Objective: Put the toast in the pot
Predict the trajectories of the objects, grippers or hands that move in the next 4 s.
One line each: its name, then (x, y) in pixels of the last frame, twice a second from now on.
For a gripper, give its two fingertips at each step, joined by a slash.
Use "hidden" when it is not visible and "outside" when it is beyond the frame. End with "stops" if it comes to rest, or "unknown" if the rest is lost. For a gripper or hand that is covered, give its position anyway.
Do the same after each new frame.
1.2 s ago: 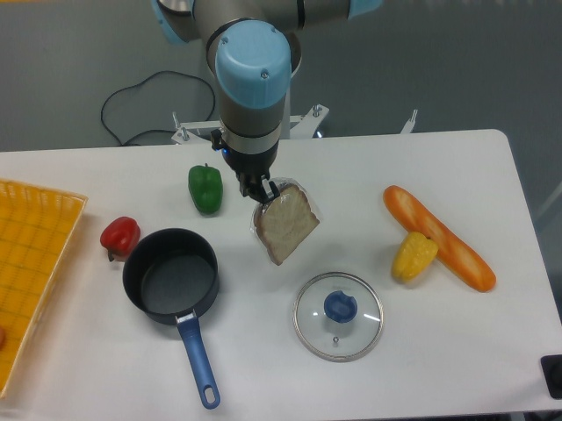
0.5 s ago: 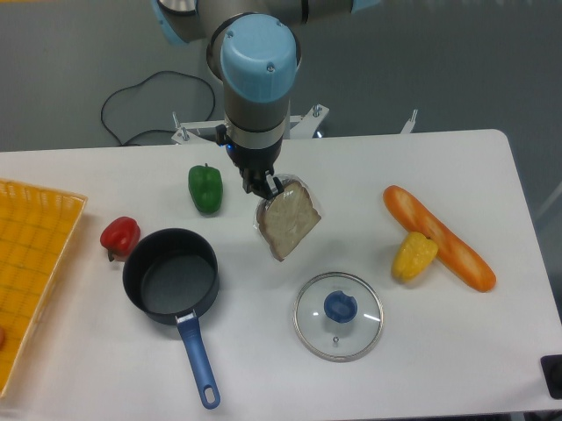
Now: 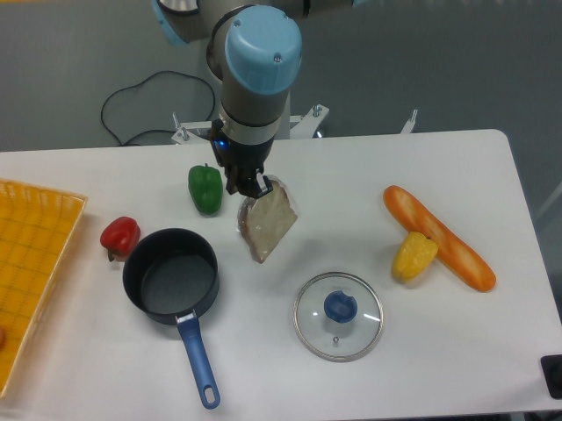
plastic-wrapped toast slice: (268, 219) (238, 221) (209, 224) (183, 227) (171, 234) (159, 241) (152, 250) (159, 266) (162, 275)
gripper: (239, 189)/(239, 189) (199, 184)/(199, 184) (162, 185)/(162, 185) (134, 197)/(134, 197) (112, 211)/(112, 211) (101, 220)/(101, 220) (103, 227)/(98, 221) (119, 247)/(85, 205) (136, 246)/(109, 203)

